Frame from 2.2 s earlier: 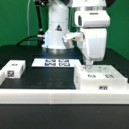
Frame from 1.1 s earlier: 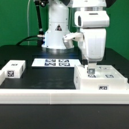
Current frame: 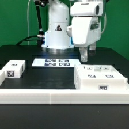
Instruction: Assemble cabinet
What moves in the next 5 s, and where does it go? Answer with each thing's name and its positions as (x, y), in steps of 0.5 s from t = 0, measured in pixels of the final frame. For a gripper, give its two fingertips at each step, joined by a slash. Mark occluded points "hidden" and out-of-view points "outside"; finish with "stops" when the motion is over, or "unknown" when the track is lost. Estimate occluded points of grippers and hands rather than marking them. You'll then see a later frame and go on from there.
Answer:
gripper: (84, 60)/(92, 56) (78, 62)/(97, 59) (77, 62)/(101, 60) (80, 65)/(104, 63) (84, 65)/(108, 64) (76, 69)/(100, 69) (77, 72)/(100, 71) (79, 77)/(103, 76) (82, 78)/(105, 77) (79, 78)/(103, 78) (83, 78)/(98, 78)

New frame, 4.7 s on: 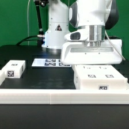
white cabinet body with two doors: (99, 78) (99, 78) (99, 77) (99, 76) (100, 73) (101, 72) (100, 70) (99, 69) (98, 67) (97, 67) (97, 67)
gripper: (79, 78)/(103, 78) (87, 78)/(94, 78) (91, 78)/(91, 78) (91, 72)/(92, 72) (93, 65)/(93, 65) (93, 64)/(93, 64) (93, 56)/(93, 56) (92, 55)/(92, 55) (91, 47)/(91, 47) (91, 47)/(91, 47) (92, 44)/(92, 44)

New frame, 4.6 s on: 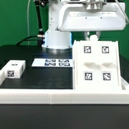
white cabinet body with two doors: (97, 67) (97, 67) (97, 68) (98, 68) (99, 70) (99, 71) stops
gripper: (91, 46)/(91, 46) (92, 45)/(92, 45) (93, 45)/(93, 45) (97, 39)/(97, 39) (93, 40)/(102, 40) (85, 41)/(110, 40) (76, 45)/(101, 44) (72, 47)/(96, 46) (51, 49)/(75, 49) (37, 50)/(61, 51) (16, 52)/(40, 53)

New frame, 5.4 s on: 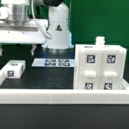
white rectangular cabinet top: (14, 69) (14, 69) (14, 69) (14, 69) (14, 69) (22, 57) (46, 35) (63, 34) (71, 33) (86, 28) (98, 29)
gripper: (4, 55)/(27, 56) outside/(23, 60) (0, 66)/(23, 66) (3, 67)/(22, 67) (4, 67)/(20, 67) (14, 54)/(31, 54) (37, 32)/(55, 33) (61, 30)/(81, 31) (61, 31)/(80, 32) (76, 24)/(97, 25) (87, 29)/(109, 30)

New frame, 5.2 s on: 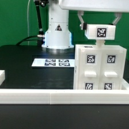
white rectangular cabinet top: (100, 32) (103, 32) (105, 33) (105, 33) (105, 33) (105, 33) (103, 34) (101, 36) (100, 36) (99, 36) (101, 36)
gripper: (86, 29)/(108, 30) (87, 29)/(109, 30) (89, 30)/(112, 31) (91, 30)/(114, 30) (91, 30)/(114, 30) (91, 30)/(113, 30) (88, 33)/(110, 34) (88, 34)/(110, 34) (88, 34)/(110, 34) (89, 34)/(111, 34) (92, 35)/(113, 34)

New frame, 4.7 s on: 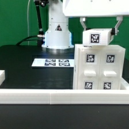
white cabinet body with two doors: (98, 70) (101, 70) (102, 71) stops
white rectangular cabinet top: (98, 37) (102, 36) (105, 35) (106, 36) stops
gripper: (90, 34)/(111, 34) (96, 36)/(114, 35) (102, 37)/(115, 34) (107, 36)/(112, 34) (109, 36)/(111, 35) (111, 28)/(115, 23) (110, 27)/(119, 22) (104, 25)/(126, 19) (100, 26)/outside (99, 25)/outside (100, 25)/(128, 23)

